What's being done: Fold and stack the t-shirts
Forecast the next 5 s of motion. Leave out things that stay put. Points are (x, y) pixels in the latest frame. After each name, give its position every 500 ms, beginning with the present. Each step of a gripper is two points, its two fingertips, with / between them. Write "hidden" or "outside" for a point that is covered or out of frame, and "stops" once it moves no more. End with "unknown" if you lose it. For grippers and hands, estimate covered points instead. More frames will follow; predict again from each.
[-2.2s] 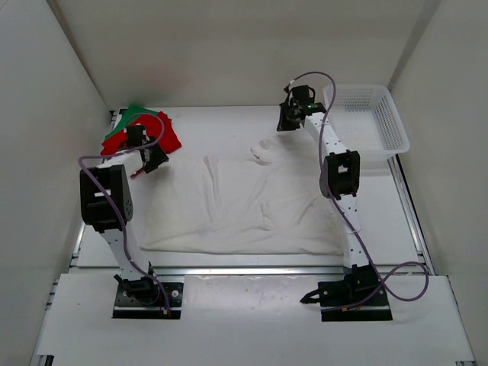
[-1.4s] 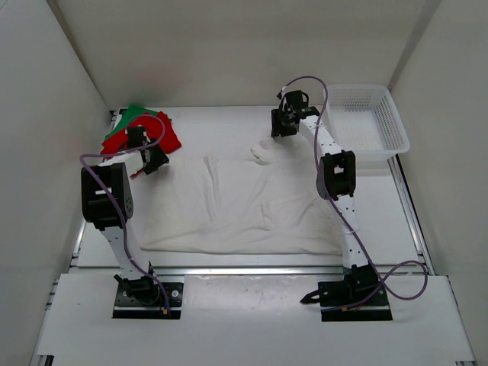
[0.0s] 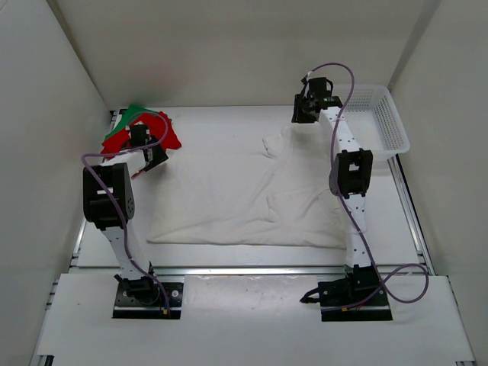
robot's left gripper: (155, 164)/(165, 159) (154, 158)/(164, 152) (159, 168)/(169, 162) (162, 159)/(172, 153) (163, 150)/(174, 145) (167, 153)/(172, 151) (169, 150)/(169, 150) (167, 153)/(167, 153) (163, 149)/(169, 146) (166, 150)/(168, 150) (167, 151)/(167, 151)

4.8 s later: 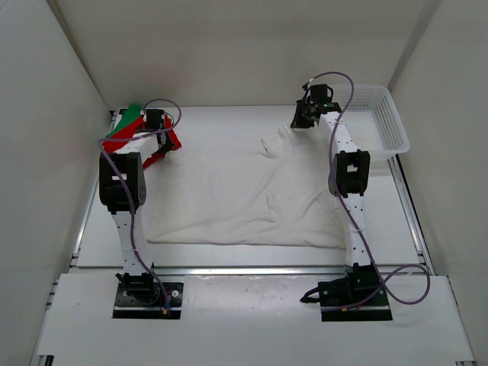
white t-shirt: (249, 191) (249, 191) (251, 192) (249, 199) (248, 206) (248, 206) (248, 206) (248, 206) (248, 206) (248, 208) (248, 212)
robot's left gripper: (167, 150)/(167, 150) (168, 150)/(168, 150) (162, 151)/(162, 151) (154, 161)/(154, 161) (147, 168)/(147, 168) (147, 172)/(147, 172) (150, 173)/(150, 173) (151, 174)/(151, 174) (150, 174)/(150, 174) (149, 170)/(149, 170) (148, 187)/(148, 187)
robot's right gripper: (291, 126)/(293, 127) (295, 124)/(297, 125) (306, 129)/(307, 129) (319, 164)/(321, 165) (335, 185)/(337, 186) (313, 186)/(319, 188) (321, 184)/(328, 187) (317, 184)/(322, 187) (318, 180)/(320, 181) (336, 173)/(337, 174) (329, 199)/(331, 199)

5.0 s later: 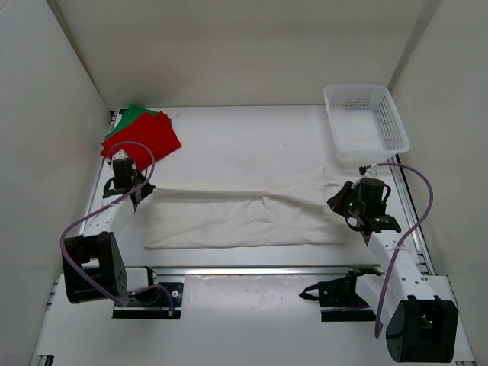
robot's left gripper: (148, 188)/(148, 188) (150, 197)/(150, 197) (142, 195)/(148, 188) (204, 193)/(211, 191) (218, 214)/(225, 214) (218, 217)/(224, 217) (219, 214)/(225, 214) (219, 212)/(225, 211) (220, 209)/(226, 208) (216, 192)/(221, 190) (210, 194)/(215, 190)
robot's right gripper: (329, 200)/(331, 201) (331, 209)/(333, 210) (325, 214)/(333, 218) (301, 195)/(304, 195) (290, 190)/(300, 191) (288, 190)/(294, 191) (284, 195)/(286, 195) (277, 221)/(278, 221) (281, 218)/(286, 218) (323, 177)/(331, 182) (319, 176)/(325, 180)

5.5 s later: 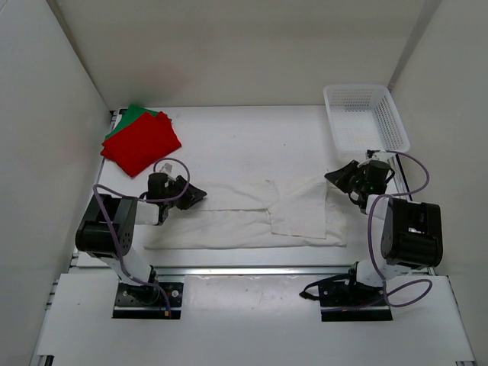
white t-shirt: (248, 213) (248, 213) (248, 213) (247, 214) (242, 211) (235, 189) (230, 171) (233, 173) (243, 178) (252, 184) (251, 183)
robot's left gripper: (201, 197)/(205, 193) (195, 198)/(198, 194) (199, 194)/(203, 190) (192, 201)/(195, 196) (210, 183)/(217, 180) (200, 201)/(208, 199) (195, 206)/(207, 202) (197, 206)/(205, 203) (199, 209)/(207, 207) (203, 218)/(214, 216) (193, 224)/(203, 223)
robot's right gripper: (327, 174)/(328, 175) (329, 175)/(333, 179) (307, 188)/(309, 189) (312, 216)/(314, 217) (290, 203)/(292, 204) (248, 138)/(250, 138) (242, 134)/(246, 133) (232, 214)/(243, 213) (234, 207)/(236, 207) (290, 190)/(299, 194) (285, 162)/(287, 162)

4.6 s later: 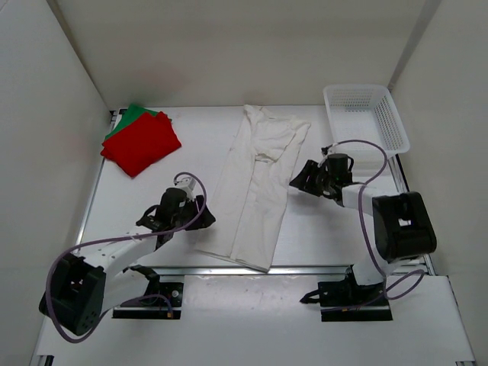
white t-shirt: (254, 185) (251, 183) (252, 187) (252, 192) (252, 193) (252, 193) (252, 192) (254, 179) (256, 166) stops
robot's left gripper: (203, 220)/(214, 218) (193, 224)/(203, 223) (209, 238)/(209, 238) (207, 246)/(221, 247) (209, 254)/(220, 255) (209, 262)/(218, 263) (212, 259)/(212, 259) (219, 189)/(219, 189) (221, 166)/(221, 166) (219, 156)/(224, 154) (230, 176)/(235, 175)
robot's right gripper: (291, 183)/(300, 187) (282, 158)/(283, 159) (286, 186)/(295, 188) (283, 248)/(291, 248) (281, 266)/(290, 266) (282, 274)/(289, 274) (280, 260)/(281, 261) (293, 200)/(295, 201) (291, 166)/(293, 167) (290, 158)/(293, 159) (277, 180)/(279, 180)

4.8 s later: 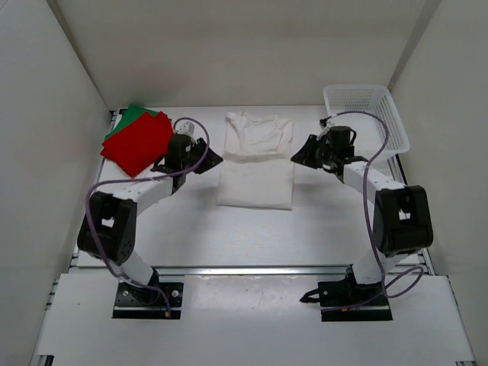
white t-shirt: (257, 161) (258, 164) (257, 180) (256, 191) (256, 195) (260, 191) (262, 180) (261, 165) (255, 170) (250, 176) (248, 180)
robot's left gripper: (217, 162)/(222, 159) (227, 203)/(231, 202) (211, 227)/(218, 225) (208, 238)/(220, 236) (219, 239)/(219, 239) (213, 232)/(213, 232) (234, 148)/(234, 148) (225, 134)/(236, 128) (238, 157)/(244, 155) (222, 197)/(230, 192) (199, 196)/(215, 187)
robot's right gripper: (291, 159)/(293, 160) (278, 205)/(280, 205) (280, 235)/(285, 234) (289, 240)/(298, 241) (290, 244)/(292, 244) (287, 237)/(289, 237) (302, 164)/(304, 165) (298, 140)/(304, 143) (281, 163)/(282, 163) (276, 188)/(278, 188) (269, 178)/(277, 179)

